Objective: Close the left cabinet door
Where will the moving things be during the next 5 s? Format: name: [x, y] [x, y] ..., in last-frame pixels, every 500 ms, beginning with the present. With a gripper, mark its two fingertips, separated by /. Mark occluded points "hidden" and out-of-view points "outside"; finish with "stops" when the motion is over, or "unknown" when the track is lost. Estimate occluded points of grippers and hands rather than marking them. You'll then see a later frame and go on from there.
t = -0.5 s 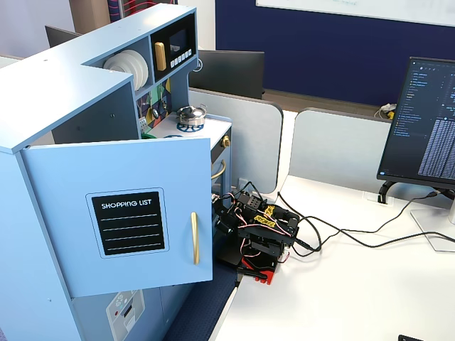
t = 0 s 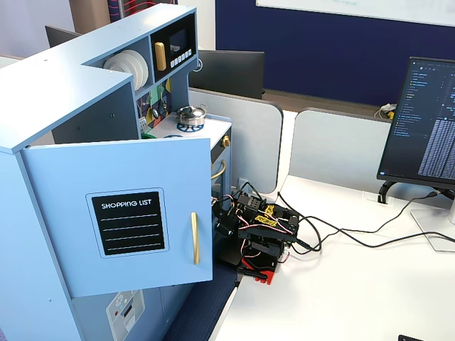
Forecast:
light blue cabinet door with shopping list: [127, 215] [127, 215] [127, 215] [127, 215] [127, 215] [127, 215] [125, 211] [110, 192] [93, 185] stops
black robot gripper: [208, 229]/[210, 232] [219, 236]/[223, 240] [229, 243]/[236, 247] [240, 251]/[248, 254] [245, 271]/[257, 274] [224, 283]/[236, 288] [208, 275]/[219, 281] [156, 237]/[164, 245] [125, 205]/[129, 213] [119, 201]/[123, 210] [172, 227]/[178, 234]

